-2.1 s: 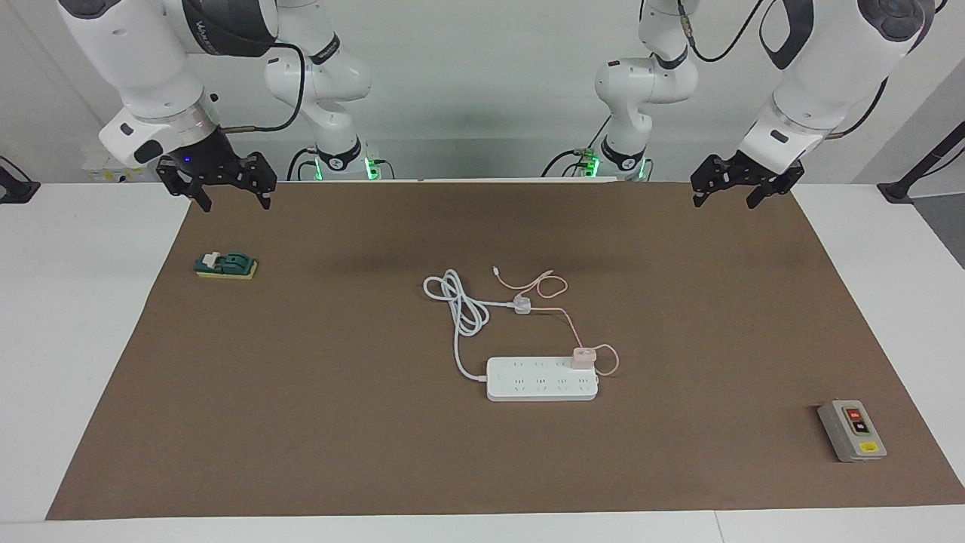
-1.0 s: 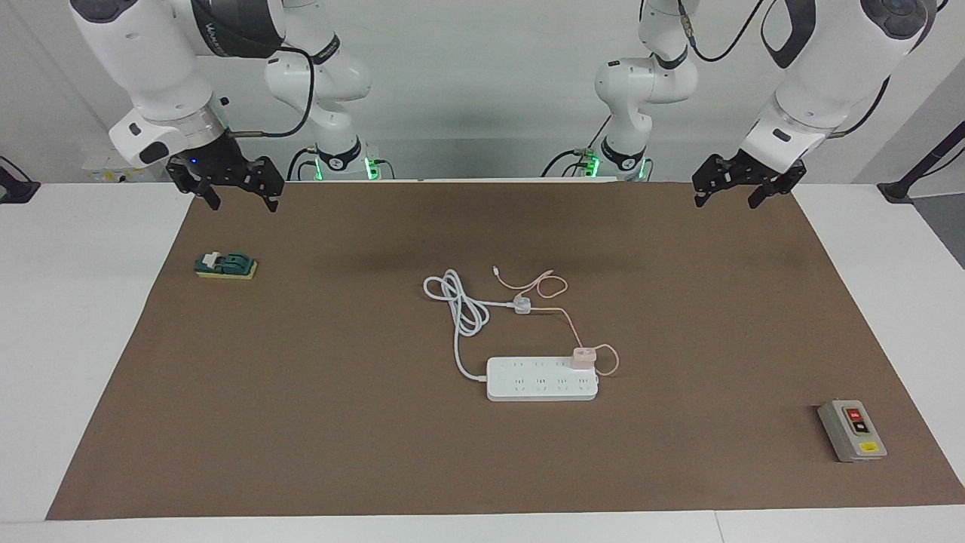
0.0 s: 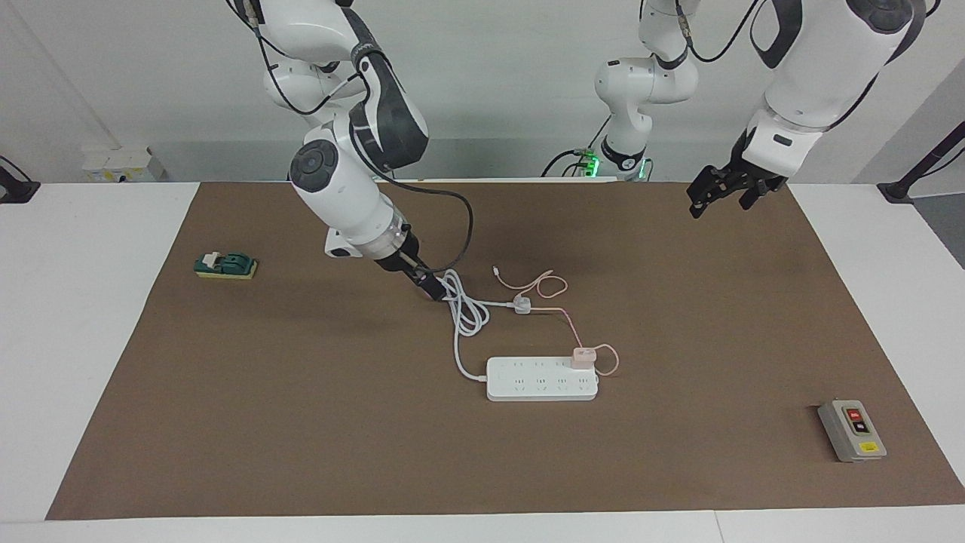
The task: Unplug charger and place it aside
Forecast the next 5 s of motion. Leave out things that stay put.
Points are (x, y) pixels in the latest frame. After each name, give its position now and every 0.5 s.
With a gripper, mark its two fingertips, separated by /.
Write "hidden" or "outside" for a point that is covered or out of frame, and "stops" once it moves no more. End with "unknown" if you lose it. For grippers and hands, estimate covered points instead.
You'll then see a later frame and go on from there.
pink charger with cable: (584, 357) (584, 357) (584, 357) (584, 357) (584, 357) (584, 357) (584, 357) (584, 357) (585, 357) (626, 345) (667, 334)
robot's left gripper: (697, 214)/(743, 205) (658, 268)/(688, 239) (642, 319)/(647, 278) (607, 339)/(603, 296) (595, 362)/(585, 320) (598, 382)/(587, 341) (589, 381)/(580, 342) (586, 377)/(580, 349) (584, 370)/(581, 357) (587, 367)/(584, 354) (663, 349)/(661, 335)
robot's right gripper: (415, 270)/(441, 296) (474, 298)/(489, 332) (496, 319)/(506, 357) (506, 345)/(513, 385) (508, 350)/(516, 389) (507, 353)/(515, 393) (505, 360)/(513, 399) stops

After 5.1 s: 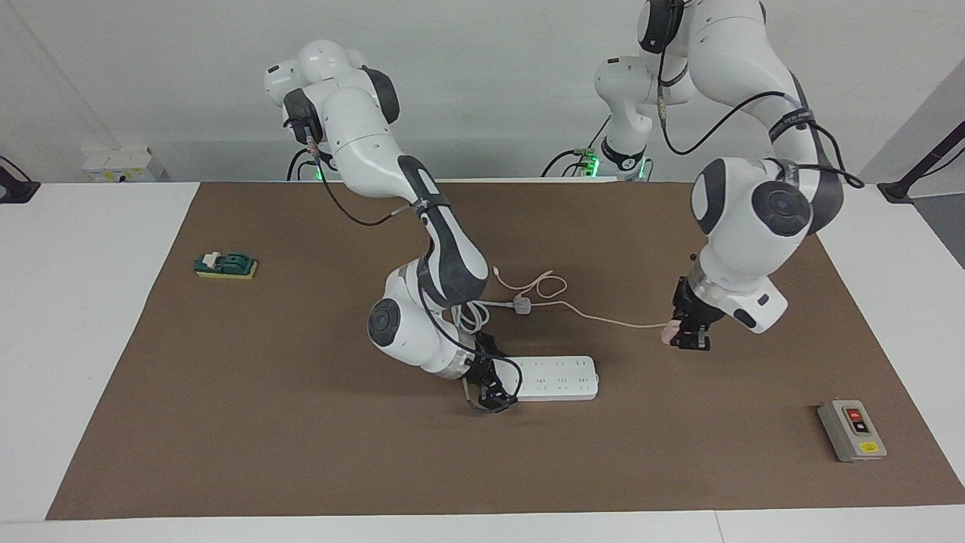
pink charger with cable: (673, 332) (754, 316) (780, 311) (726, 368) stops
robot's left gripper: (676, 344)/(674, 330) (761, 326)/(761, 312) (786, 320)/(788, 307) (769, 327)/(777, 296) (764, 298)/(796, 275) (745, 246)/(790, 235) (734, 206)/(784, 202) (714, 208)/(763, 207) (717, 213)/(767, 213) (714, 215)/(764, 215) (708, 215)/(759, 215)
robot's right gripper: (505, 362)/(513, 400) (492, 357)/(500, 398) (451, 321)/(460, 364) (370, 285)/(393, 316) (269, 270)/(312, 278) (195, 226)/(250, 221) (190, 190)/(246, 187) stops

